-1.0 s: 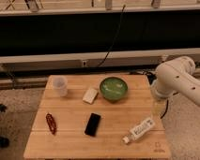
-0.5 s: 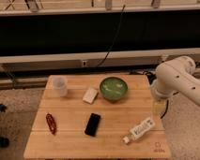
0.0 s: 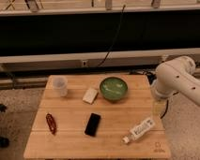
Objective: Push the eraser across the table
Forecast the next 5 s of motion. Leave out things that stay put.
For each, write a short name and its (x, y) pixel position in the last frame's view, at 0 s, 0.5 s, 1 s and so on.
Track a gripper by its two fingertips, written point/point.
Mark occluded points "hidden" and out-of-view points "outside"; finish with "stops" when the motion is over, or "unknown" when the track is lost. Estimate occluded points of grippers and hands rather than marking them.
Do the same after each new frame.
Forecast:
robot's right gripper: (154, 115)/(149, 92) (154, 115)/(148, 92) (146, 116)/(139, 93) (139, 117)/(132, 95) (133, 120)/(125, 98) (126, 121)/(116, 101) (123, 123)/(113, 103) (122, 123)/(112, 104) (122, 124)/(111, 106) (119, 122)/(112, 110) (117, 121)/(113, 114)

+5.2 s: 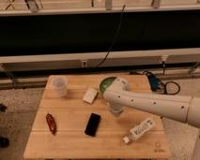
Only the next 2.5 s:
black eraser: (93, 125) (92, 125) (91, 125) (89, 127) (82, 131) (78, 135)
robot's right gripper: (115, 120)/(114, 118) (110, 121)/(109, 120) (103, 123)/(102, 122) (96, 123)/(95, 123) (89, 126)/(88, 126) (81, 129)/(80, 128)

